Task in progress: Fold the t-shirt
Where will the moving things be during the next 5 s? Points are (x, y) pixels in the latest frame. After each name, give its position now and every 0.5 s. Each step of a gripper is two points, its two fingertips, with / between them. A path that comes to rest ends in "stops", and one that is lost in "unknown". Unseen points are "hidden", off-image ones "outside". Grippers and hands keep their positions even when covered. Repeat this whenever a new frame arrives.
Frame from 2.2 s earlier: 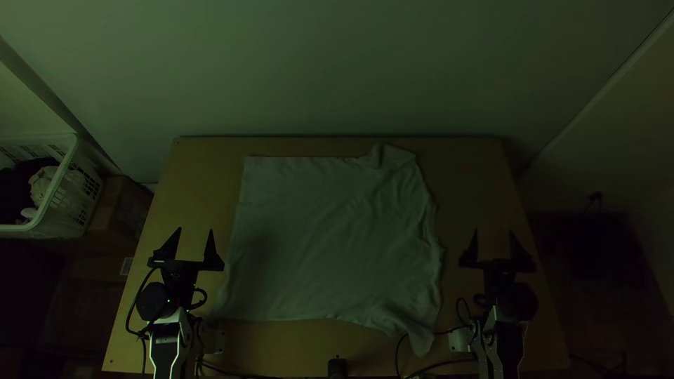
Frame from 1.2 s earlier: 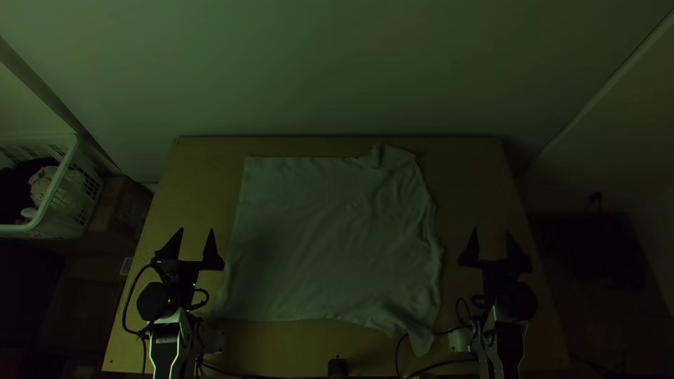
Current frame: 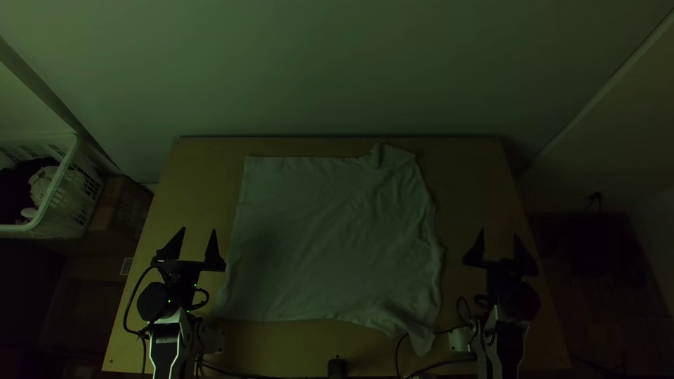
robot's left gripper: (186, 228)/(219, 231) (187, 198)/(220, 204) (221, 178)/(247, 186) (231, 164)/(254, 172) (239, 159)/(260, 167) (240, 160)/(260, 168) (243, 158)/(263, 166) (243, 156)/(263, 164) (243, 156)/(263, 163) (239, 150)/(259, 155) (240, 149)/(260, 156)
robot's right gripper: (480, 227)/(515, 233) (460, 204)/(496, 200) (432, 181)/(464, 174) (413, 175)/(441, 168) (403, 160)/(429, 154) (403, 166)/(426, 161) (402, 167)/(425, 161) (399, 166)/(421, 160) (397, 166)/(419, 160) (395, 166)/(418, 159) (392, 164)/(415, 157)

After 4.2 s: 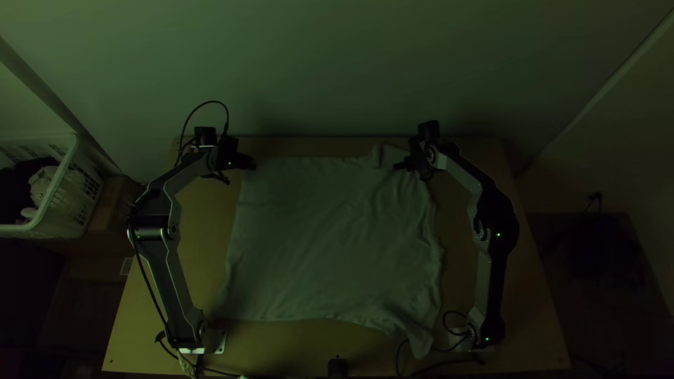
light grey t-shirt: (333, 244) (333, 244) (333, 244) (333, 244) (333, 244) (333, 246) (334, 256) (334, 261) stops
robot's left gripper: (242, 155)/(262, 162) (239, 148)/(260, 154) (240, 154)/(259, 161) (239, 157)/(259, 164) (236, 153)/(256, 158) (232, 161)/(253, 166) (218, 177)/(240, 183) (217, 195)/(239, 200) (232, 221)/(232, 221) (221, 224)/(242, 233) (222, 234)/(242, 245)
robot's right gripper: (396, 166)/(419, 160) (393, 163)/(416, 156) (392, 164)/(415, 158) (391, 167)/(413, 160) (393, 164)/(416, 157) (399, 170)/(424, 162) (404, 183)/(430, 172) (407, 210)/(432, 200) (410, 226)/(434, 217) (411, 233)/(435, 224) (419, 246)/(443, 235)

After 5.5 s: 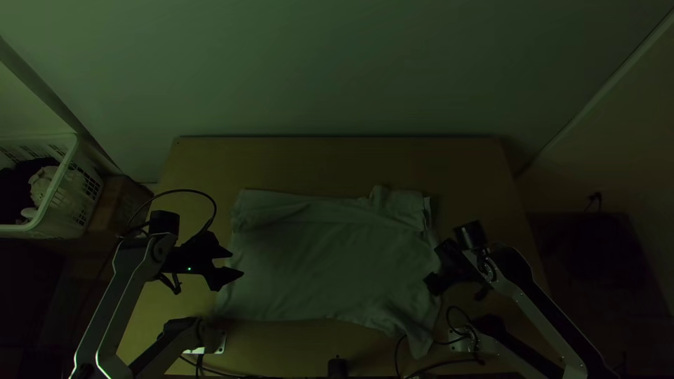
light grey t-shirt: (334, 262) (334, 262) (334, 262) (334, 262) (334, 262) (334, 262) (334, 262) (335, 261) (337, 259) (338, 251) (339, 240)
robot's left gripper: (231, 255)/(244, 277) (243, 272)/(249, 302) (243, 284)/(247, 315) (245, 295)/(243, 328) (245, 293)/(243, 326) (248, 292)/(247, 324) (250, 287)/(250, 319) (251, 284)/(252, 315) (245, 278)/(251, 308) (242, 263)/(250, 293) (236, 233)/(246, 261)
robot's right gripper: (421, 280)/(441, 262) (424, 309)/(438, 284) (427, 315)/(438, 289) (428, 318)/(437, 291) (428, 319)/(436, 291) (428, 318)/(436, 291) (426, 314)/(434, 287) (420, 309)/(428, 282) (422, 309)/(431, 282) (422, 293)/(431, 267) (420, 264)/(431, 242)

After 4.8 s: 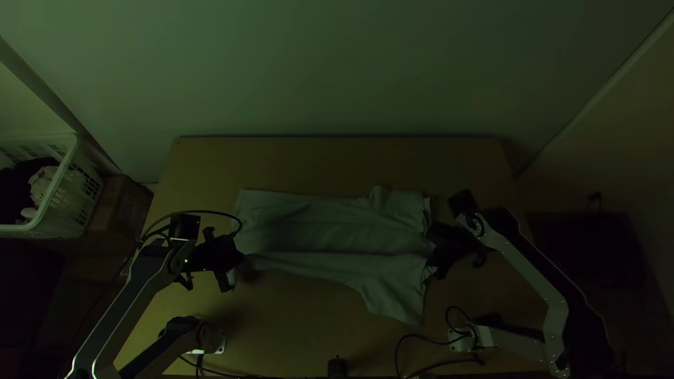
light grey t-shirt: (339, 243) (338, 234) (337, 226) stops
robot's left gripper: (239, 246)/(249, 274) (238, 222)/(247, 249) (243, 204)/(251, 229) (245, 203)/(254, 226) (236, 197)/(247, 219) (217, 183)/(232, 204) (218, 201)/(232, 209) (216, 213)/(230, 216) (226, 217)/(238, 219) (242, 218)/(253, 219) (256, 217)/(267, 216)
robot's right gripper: (421, 276)/(431, 253) (417, 247)/(428, 226) (417, 225)/(430, 208) (416, 217)/(428, 203) (420, 213)/(434, 201) (429, 210)/(443, 200) (439, 207)/(454, 197) (435, 215)/(449, 204) (432, 216)/(447, 205) stops

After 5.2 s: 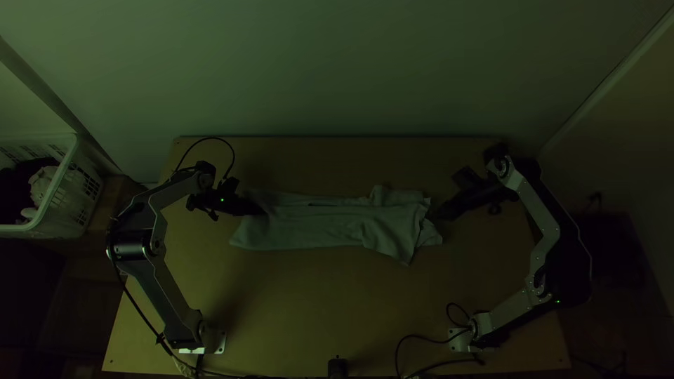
light grey t-shirt: (338, 222) (339, 222) (356, 222) (376, 221) (380, 221) (385, 221) stops
robot's left gripper: (257, 216)/(269, 214) (259, 214)/(272, 211) (288, 203)/(302, 202) (334, 193)/(350, 192) (367, 189)/(384, 188) (394, 194)/(409, 193) (404, 207)/(420, 207) (398, 207)/(416, 208) (367, 196)/(387, 201) (328, 203)/(348, 216) (289, 200)/(310, 212)
robot's right gripper: (429, 218)/(443, 206) (426, 221)/(440, 210) (425, 225)/(439, 214) (428, 227)/(443, 217) (435, 223)/(451, 214) (442, 221)/(459, 213) (443, 219)/(460, 212) (443, 224)/(460, 216) (443, 225)/(459, 218) (426, 231)/(440, 218) (386, 228)/(398, 211)

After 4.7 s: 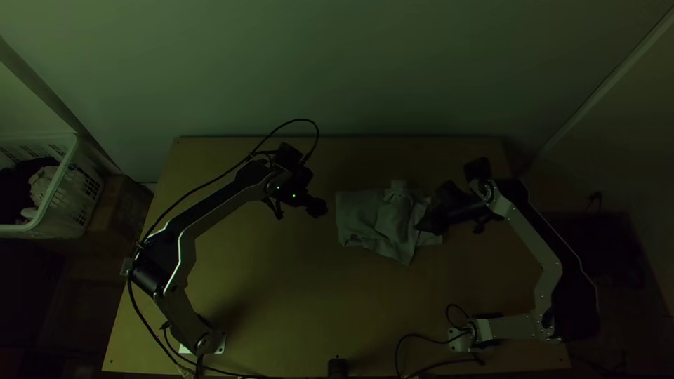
light grey t-shirt: (388, 221) (388, 221) (388, 221) (393, 219) (413, 210) (455, 192) (470, 187) stops
robot's left gripper: (308, 202)/(329, 214) (279, 204)/(301, 216) (269, 211)/(291, 222) (264, 209)/(288, 220) (259, 209)/(282, 220) (250, 216)/(275, 227) (243, 231)/(268, 242) (233, 229)/(260, 239) (213, 227)/(241, 236) (177, 233)/(212, 237) (176, 232)/(211, 233)
robot's right gripper: (410, 233)/(422, 217) (376, 229)/(386, 212) (362, 224)/(373, 207) (387, 214)/(400, 202) (414, 203)/(430, 193) (454, 185)/(473, 181) (468, 182)/(488, 179) (479, 174)/(502, 173) (494, 161)/(531, 157) (481, 201)/(519, 200) (474, 220)/(513, 220)

